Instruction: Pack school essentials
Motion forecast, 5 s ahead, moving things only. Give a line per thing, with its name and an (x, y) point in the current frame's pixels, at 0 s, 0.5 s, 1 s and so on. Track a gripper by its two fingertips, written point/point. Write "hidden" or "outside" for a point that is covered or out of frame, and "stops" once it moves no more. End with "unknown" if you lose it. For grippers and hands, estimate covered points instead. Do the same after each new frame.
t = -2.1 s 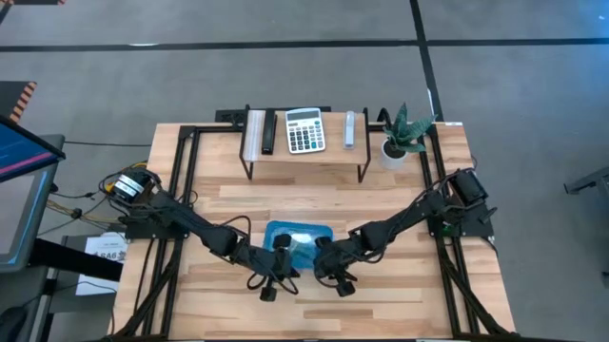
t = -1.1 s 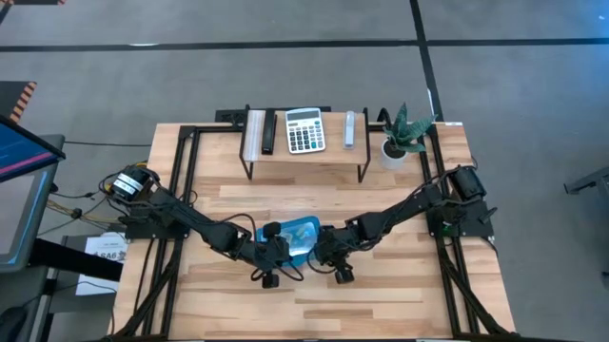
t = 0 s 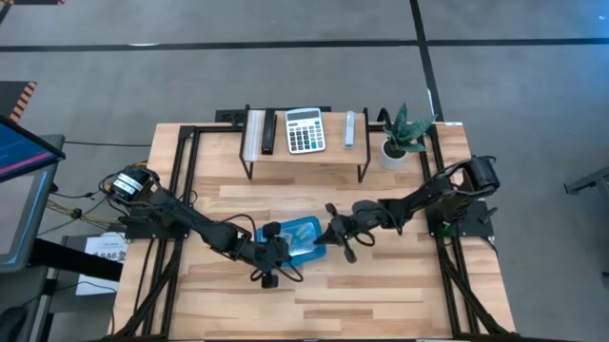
robot's left gripper: (291, 258)/(291, 258) (292, 258)/(292, 258) (287, 253)/(287, 253) (270, 256)/(270, 256) (269, 256)/(269, 256) (269, 252)/(269, 252) (269, 244)/(269, 244) (268, 245)/(268, 245) (269, 246)/(269, 246) (268, 247)/(268, 247) (260, 239)/(260, 239)
robot's right gripper: (315, 245)/(315, 245) (311, 243)/(311, 243) (311, 244)/(311, 244) (311, 244)/(311, 243) (311, 243)/(310, 243) (311, 244)/(311, 243) (312, 248)/(312, 248) (313, 247)/(313, 247) (311, 247)/(311, 247) (311, 242)/(311, 242) (325, 232)/(325, 231)

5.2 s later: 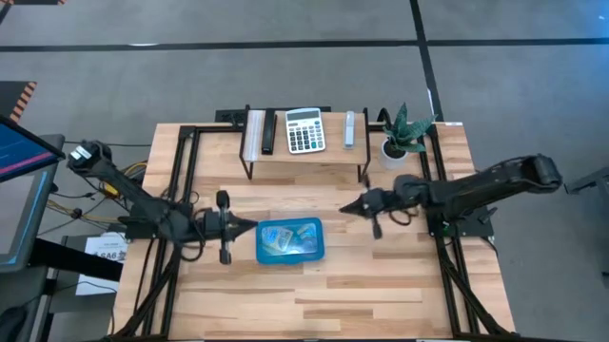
robot's left gripper: (258, 227)/(258, 227) (258, 194)/(258, 194) (239, 185)/(239, 185) (230, 183)/(230, 183) (235, 190)/(235, 190) (237, 202)/(237, 202) stops
robot's right gripper: (337, 216)/(337, 215) (360, 199)/(360, 199) (384, 187)/(384, 187) (387, 178)/(387, 177) (382, 172)/(382, 172) stops

